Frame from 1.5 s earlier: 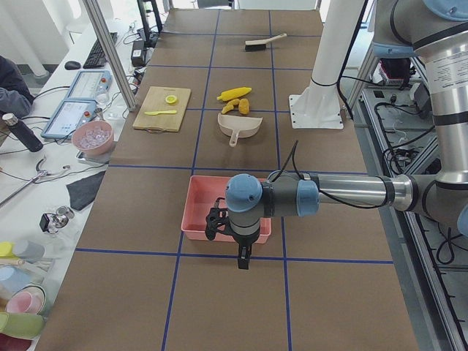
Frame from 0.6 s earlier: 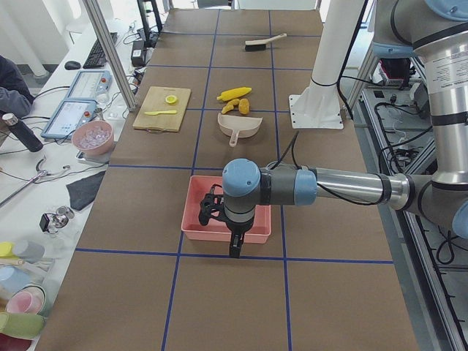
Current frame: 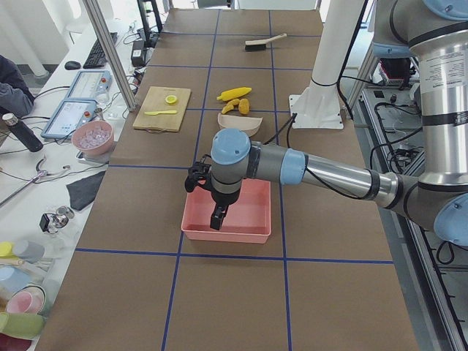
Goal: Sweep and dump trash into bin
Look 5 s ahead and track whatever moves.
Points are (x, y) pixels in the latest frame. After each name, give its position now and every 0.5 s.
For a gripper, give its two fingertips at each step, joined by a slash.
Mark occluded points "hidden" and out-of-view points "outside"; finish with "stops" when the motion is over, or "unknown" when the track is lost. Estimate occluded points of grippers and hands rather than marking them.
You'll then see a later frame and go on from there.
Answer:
robot's left gripper: (218, 226)/(228, 202) (204, 196)/(219, 176) (198, 164)/(215, 149) (198, 144)/(217, 136) (207, 135)/(226, 132) (221, 129)/(240, 128) (223, 130)/(242, 129) (223, 134)/(241, 133) (220, 140)/(238, 139) stops
robot's right gripper: (229, 7)/(230, 1) (229, 9)/(230, 3) (232, 11)/(233, 6) (246, 18)/(246, 14) (254, 26)/(253, 20) (259, 32)/(257, 26) (265, 37)/(263, 31) (268, 37)/(266, 31) (271, 37)/(269, 31) (272, 40)/(270, 34) (271, 43)/(269, 36)

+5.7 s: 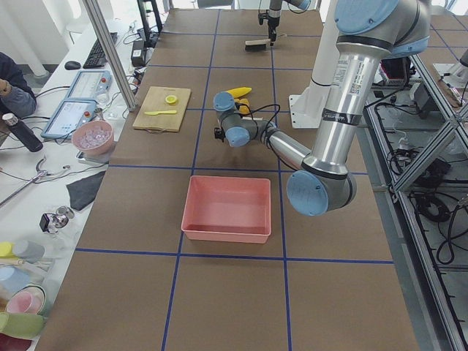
beige hand brush with black bristles: (262, 43) (263, 44) (261, 44) (254, 40) (247, 37) (234, 37) (226, 46) (225, 62) (230, 71) (239, 76) (248, 81)
robot's right gripper: (271, 45)/(269, 39) (272, 45)/(271, 42) (274, 44)/(273, 42) (270, 39)/(269, 38) (259, 37)/(259, 35) (247, 37)/(246, 35) (232, 46)/(231, 43) (233, 64)/(232, 62) (244, 74)/(243, 72) (257, 75)/(256, 72) (259, 82)/(259, 80)

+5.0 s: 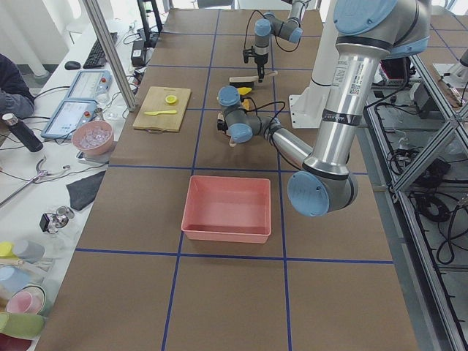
beige hand brush with black bristles: (248, 80) (247, 85) (246, 91) (245, 96) (245, 101) (243, 103) (241, 106) (240, 105) (240, 99) (241, 96) (241, 105)
yellow corn cob: (235, 94) (234, 96) (234, 98) (234, 101) (233, 106) (233, 110) (232, 113) stops
robot's left gripper: (227, 132)/(245, 132) (227, 132)/(245, 132) (226, 132)/(244, 132) (223, 130)/(242, 131) (221, 131)/(239, 132) (219, 132)/(237, 134) (220, 134)/(238, 135) (223, 138)/(241, 139) (226, 140)/(244, 140) (228, 140)/(245, 141) (229, 143)/(246, 143)
robot's right gripper: (260, 82)/(259, 79) (254, 88)/(254, 86) (253, 92)/(252, 89) (255, 97)/(255, 94) (255, 101)/(255, 99) (253, 108)/(253, 105) (252, 110)/(252, 108) (251, 110)/(251, 108) (246, 101)/(247, 99) (254, 100)/(254, 98) (255, 110)/(255, 107)

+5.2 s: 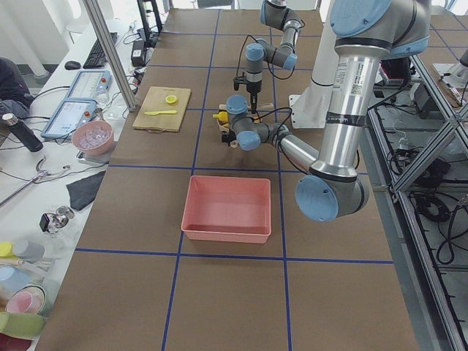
beige hand brush with black bristles: (241, 110) (239, 112) (238, 113) (238, 113) (238, 113) (239, 109) (239, 106) (237, 95) (233, 80) (230, 66) (231, 56)
yellow corn cob: (232, 116) (231, 120) stops
robot's right gripper: (253, 112)/(253, 110) (251, 115)/(251, 113) (250, 117)/(250, 115) (250, 117)/(250, 114) (250, 116)/(250, 114) (250, 116)/(250, 113) (251, 112)/(251, 110) (249, 94)/(249, 92) (243, 78)/(243, 76) (243, 71)/(243, 68) (243, 64)/(242, 61)

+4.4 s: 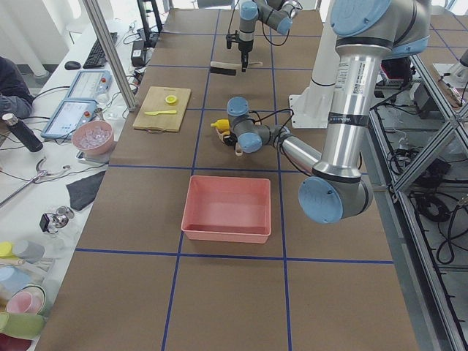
beige hand brush with black bristles: (230, 68) (231, 58) (231, 48) (232, 38) (233, 35) (234, 35) (235, 38) (236, 41) (237, 42) (239, 43) (245, 45)
beige dustpan: (238, 135) (238, 134) (238, 132) (238, 130) (237, 123) (235, 121) (237, 145) (242, 173) (259, 192) (269, 206) (262, 213)
yellow corn cob: (230, 125) (230, 123) (230, 121) (230, 119) (228, 111) (225, 108) (226, 133) (229, 162) (246, 183) (255, 197) (249, 201)
toy ginger root: (231, 132) (231, 131) (231, 129) (231, 127) (230, 120) (228, 118) (232, 144) (238, 173) (256, 193) (267, 206) (261, 211)
orange-brown toy potato: hidden hidden hidden hidden hidden hidden hidden (257, 156) (273, 174) (283, 189) (279, 194)
robot's left gripper: (235, 148)/(243, 148) (236, 147)/(243, 148) (236, 146)/(242, 146) (236, 143)/(242, 143) (235, 134)/(242, 134) (236, 135)/(243, 135) (242, 162)/(249, 160) (260, 195)/(267, 191) (281, 219)/(288, 213) (292, 227)/(299, 222) (281, 229)/(289, 224)
robot's right gripper: (243, 71)/(243, 68) (243, 66)/(243, 63) (243, 52)/(242, 49) (244, 40)/(244, 37) (245, 32)/(244, 29) (246, 36)/(245, 33) (245, 41)/(244, 38) (246, 42)/(245, 40) (246, 43)/(246, 41) (250, 44)/(250, 42) (257, 45)/(257, 43)

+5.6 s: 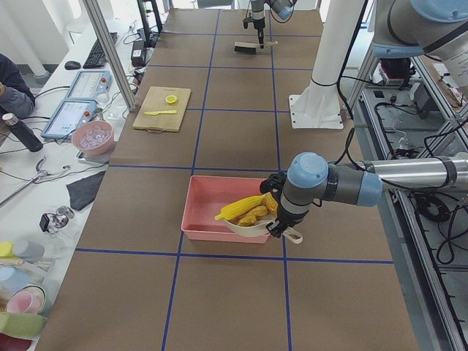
beige dustpan: (253, 221) (244, 225) (241, 228) (238, 227) (232, 217) (227, 201) (226, 172) (225, 142) (227, 128) (231, 125) (235, 123)
yellow corn cob: (241, 207) (230, 196) stops
toy ginger root: (252, 216) (230, 210) (225, 212) (222, 214) hidden hidden hidden (220, 214) stops
orange-brown toy potato: (271, 202) (262, 202) (259, 204) (257, 208) (255, 217) (253, 223) stops
robot's left gripper: (277, 235)/(285, 230) (269, 236)/(278, 231) (267, 239)/(276, 235) (261, 236)/(270, 232) (254, 231)/(264, 227) (244, 209)/(254, 207) (227, 183)/(237, 183) (221, 154)/(230, 156) (227, 141)/(235, 142) (230, 138)/(237, 140) (229, 135)/(235, 136)
robot's right gripper: (262, 48)/(262, 45) (261, 48)/(261, 42) (254, 43)/(254, 37) (243, 33)/(245, 28) (233, 17)/(237, 13) (229, 7)/(236, 2) (231, 5)/(238, 0) (232, 5)/(239, 0) (235, 4)/outside (238, 5)/outside (242, 7)/(242, 1)

